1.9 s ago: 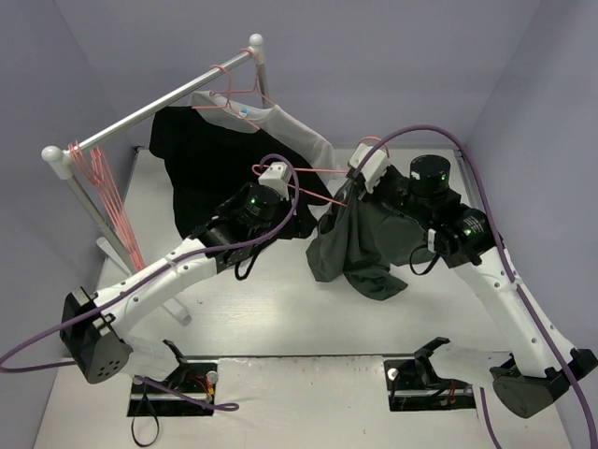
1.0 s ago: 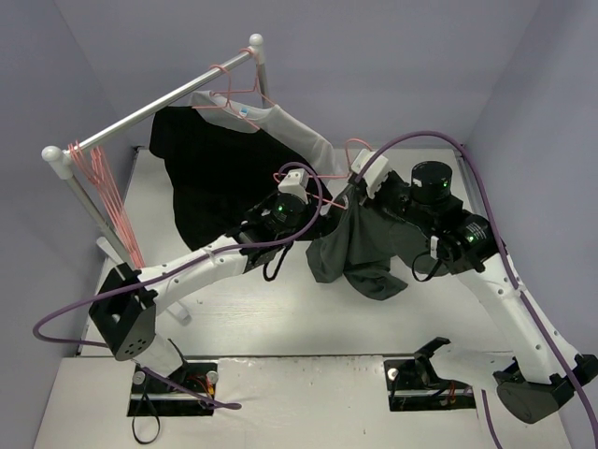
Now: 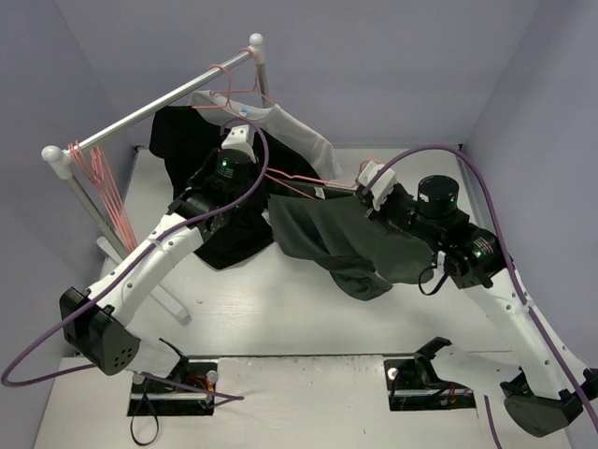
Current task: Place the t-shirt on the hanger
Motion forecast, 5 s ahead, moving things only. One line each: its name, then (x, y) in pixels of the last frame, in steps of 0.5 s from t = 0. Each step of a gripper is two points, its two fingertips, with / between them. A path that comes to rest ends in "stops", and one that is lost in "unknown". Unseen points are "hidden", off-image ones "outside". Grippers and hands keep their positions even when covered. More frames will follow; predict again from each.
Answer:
dark green t-shirt: (349, 236) (342, 235) (336, 234) (327, 222) (320, 208) (313, 219) (315, 222) (315, 224) (315, 232) (312, 236) (310, 240)
pink wire hanger: (336, 195) (333, 196) (331, 193) (328, 177) (328, 162) (325, 178) (338, 186) (334, 189) (328, 198) (324, 204) (322, 210)
left gripper: (268, 187)/(270, 193) (258, 182)/(260, 188) (256, 180)/(258, 185) (275, 181)/(278, 187) (282, 165)/(286, 170) (286, 197)/(290, 202) (290, 192)/(294, 199) (296, 182)/(297, 202) (287, 187)/(268, 223) (289, 194)/(269, 230) (284, 198)/(268, 223)
right gripper: (358, 200)/(362, 195) (355, 202)/(358, 196) (348, 197)/(351, 192) (344, 172)/(348, 166) (346, 152)/(349, 145) (342, 171)/(346, 164) (359, 182)/(362, 175) (354, 186)/(357, 179) (348, 195)/(352, 188) (343, 201)/(346, 194) (340, 204)/(343, 197)

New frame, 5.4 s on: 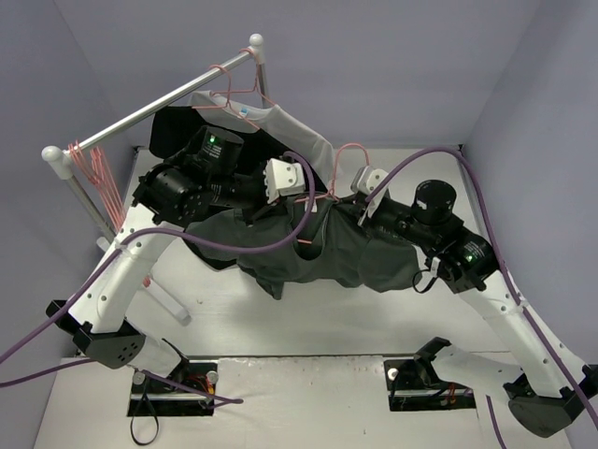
dark green t-shirt: (306, 245) (293, 245) (288, 230) (255, 210) (206, 248) (182, 257) (211, 245) (215, 239) (212, 235) stops
pink wire hanger: (320, 218) (309, 214) (306, 187) (257, 155) (198, 179) (156, 168) (169, 140) (178, 146) (185, 158) stops
left gripper: (277, 206)/(269, 215) (265, 211)/(262, 218) (252, 197)/(249, 203) (203, 180)/(200, 189) (160, 202)/(161, 209) (140, 182)/(146, 186) (176, 159)/(182, 161) (185, 163)/(192, 166) (189, 173)/(195, 176) (176, 171)/(199, 176) (147, 168)/(188, 171)
right gripper: (337, 208)/(340, 201) (341, 216)/(349, 203) (373, 208)/(389, 152) (403, 158)/(459, 123) (385, 162)/(438, 135) (370, 166)/(420, 142) (376, 178)/(424, 154) (377, 184)/(425, 161) (372, 190)/(418, 166) (378, 188)/(425, 167) (391, 187)/(441, 172)

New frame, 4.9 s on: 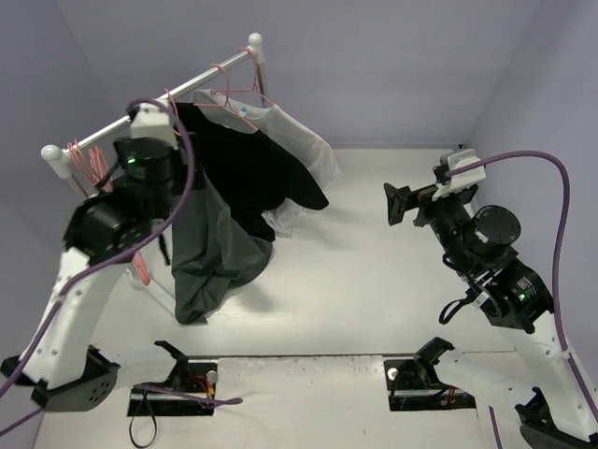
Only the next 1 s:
left gripper: (161, 166)/(202, 174) (89, 220)/(135, 217) (60, 268)/(113, 266)
right gripper: (385, 184)/(435, 167) (442, 206)/(494, 208) (470, 215)/(523, 227)

